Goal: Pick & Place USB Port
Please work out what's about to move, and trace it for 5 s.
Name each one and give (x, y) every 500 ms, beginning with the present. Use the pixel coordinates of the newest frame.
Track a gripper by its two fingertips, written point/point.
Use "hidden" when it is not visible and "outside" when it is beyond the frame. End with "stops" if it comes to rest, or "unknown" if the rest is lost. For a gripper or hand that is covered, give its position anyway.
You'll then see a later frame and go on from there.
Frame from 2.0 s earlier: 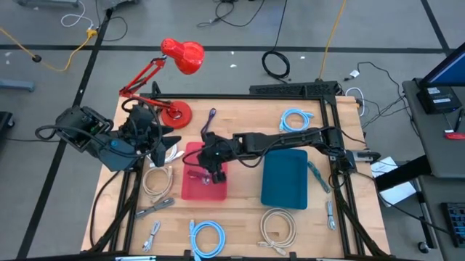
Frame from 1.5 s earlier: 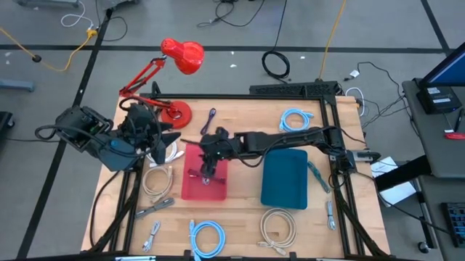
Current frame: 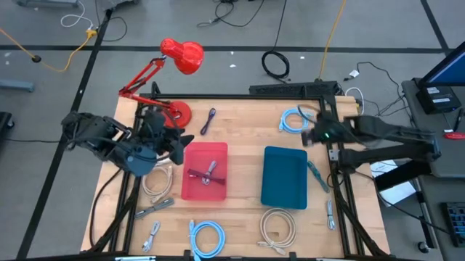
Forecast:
light blue coiled cable: (295, 120) (295, 120) (295, 120) (295, 120) (295, 120) (295, 120) (295, 120) (294, 120) (287, 120) (283, 153) (279, 182)
robot's left gripper: (186, 130)/(195, 136) (198, 137)/(208, 143) (208, 146)/(217, 152) (207, 147)/(217, 154) (205, 150)/(214, 158) (197, 154)/(206, 163) (189, 157)/(198, 167) (188, 155)/(197, 164) (192, 151)/(202, 159) (197, 151)/(207, 157) (200, 156)/(209, 163)
robot's right gripper: (307, 135)/(308, 134) (302, 148)/(302, 146) (298, 144)/(306, 136) (292, 124)/(302, 120) (286, 116)/(296, 117) (283, 114)/(293, 118) (281, 118)/(290, 122) (282, 123)/(284, 124) (273, 110)/(275, 109) (285, 180)/(285, 178) (282, 200)/(282, 198)

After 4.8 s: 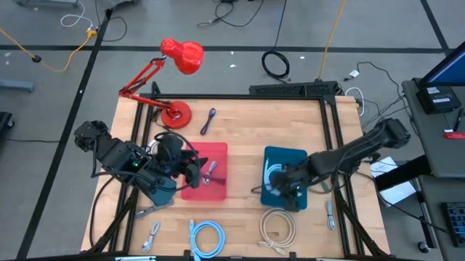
light blue coiled cable: (277, 178) (280, 186) (280, 189) stops
robot's left gripper: (199, 152)/(208, 158) (201, 158)/(209, 165) (195, 147)/(204, 153) (164, 130)/(175, 129) (163, 148)/(169, 146) (164, 151)/(174, 148) (187, 132)/(195, 128) (206, 112)/(216, 113) (206, 116)/(215, 120) (215, 120)/(223, 125) (225, 138)/(233, 145)
robot's right gripper: (280, 197)/(280, 195) (285, 202)/(285, 198) (284, 203)/(284, 194) (271, 185)/(270, 176) (269, 180)/(268, 170) (269, 179)/(268, 169) (268, 176)/(267, 167) (268, 175)/(267, 167) (267, 176)/(267, 168) (284, 179)/(287, 172) (319, 173)/(325, 168)

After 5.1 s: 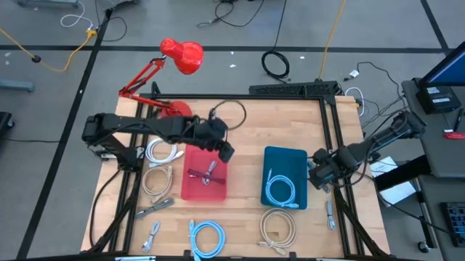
teal USB cable: (318, 177) (318, 177) (318, 177) (318, 177) (318, 177) (318, 177) hidden hidden (311, 182) (295, 173) (249, 174)
robot's left gripper: (225, 143)/(233, 150) (225, 154)/(233, 161) (225, 156)/(233, 163) (226, 154)/(234, 161) (226, 154)/(234, 161) (225, 157)/(234, 164) (225, 158)/(233, 165) (225, 157)/(233, 165) (225, 156)/(234, 163) (226, 154)/(235, 161) (208, 129)/(218, 134)
robot's right gripper: (323, 176)/(329, 171) (323, 178)/(330, 172) (326, 187)/(332, 179) (324, 196)/(329, 188) (332, 194)/(331, 184) (327, 186)/(326, 177) (325, 194)/(325, 188) (324, 196)/(324, 196) (318, 196)/(318, 196) (301, 181)/(301, 181) (249, 183)/(249, 183)

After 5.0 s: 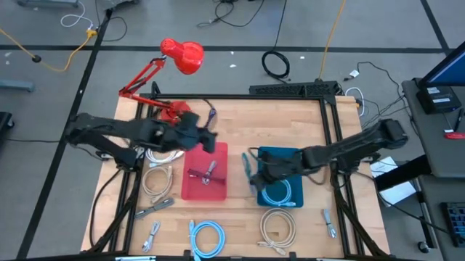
teal USB cable: (249, 174) (215, 165) (218, 162) (222, 167) stops
robot's left gripper: (208, 129)/(218, 134) (185, 125)/(194, 131) (182, 129)/(191, 136) (182, 128)/(191, 135) (183, 132)/(191, 139) (175, 142)/(183, 151) (176, 143)/(183, 152) (183, 150)/(191, 158) (207, 182)/(214, 191) (207, 196)/(213, 205) (206, 198)/(212, 208)
robot's right gripper: (249, 183)/(249, 183) (218, 173)/(218, 173) (219, 170)/(220, 170) (211, 171)/(216, 169) (201, 166)/(203, 163) (225, 199)/(224, 193) (262, 211)/(264, 206) (272, 239)/(275, 230) (275, 256)/(277, 247) (270, 252)/(273, 243) (270, 246)/(273, 237)

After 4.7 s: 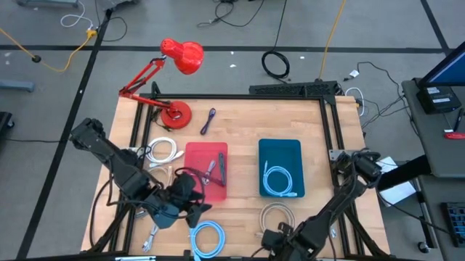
beige coiled cable: (277, 223) (276, 225) (276, 227) (277, 214) (278, 191) (281, 154) (282, 157) (283, 160) stops
robot's left gripper: (206, 198)/(212, 207) (205, 199)/(211, 209) (200, 205)/(206, 216) (201, 204)/(206, 214) (203, 200)/(208, 210) (190, 182)/(194, 193) (176, 165)/(181, 175) (176, 162)/(180, 172) (176, 160)/(180, 169) (173, 127)/(183, 132) (190, 102)/(200, 106)
robot's right gripper: (268, 260)/(270, 250) (266, 243)/(270, 234) (273, 244)/(276, 239) (264, 252)/(266, 250) (265, 195)/(267, 193) (268, 160)/(270, 159) (266, 166)/(268, 165) (269, 166)/(271, 165) (264, 168)/(274, 164) (221, 168)/(222, 164) (229, 177)/(224, 171)

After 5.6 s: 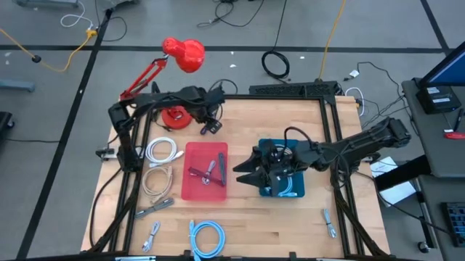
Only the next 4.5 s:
purple USB cable: (209, 121) (209, 121) (209, 121) (213, 122) (218, 123) (228, 115) (218, 149) (215, 164) (215, 169) (215, 175)
robot's left gripper: (201, 121)/(209, 127) (205, 122)/(213, 129) (204, 128)/(212, 134) (202, 127)/(210, 134) (208, 133)/(208, 133) (223, 123)/(223, 123) (212, 163)/(212, 163) (215, 177)/(215, 177) (215, 180)/(219, 180) (197, 157)/(204, 160)
robot's right gripper: (237, 179)/(234, 170) (239, 177)/(236, 169) (240, 177)/(236, 169) (241, 179)/(237, 170) (242, 181)/(237, 172) (240, 177)/(236, 168) (241, 178)/(237, 169) (242, 182)/(238, 172) (245, 191)/(240, 181) (248, 197)/(242, 187)

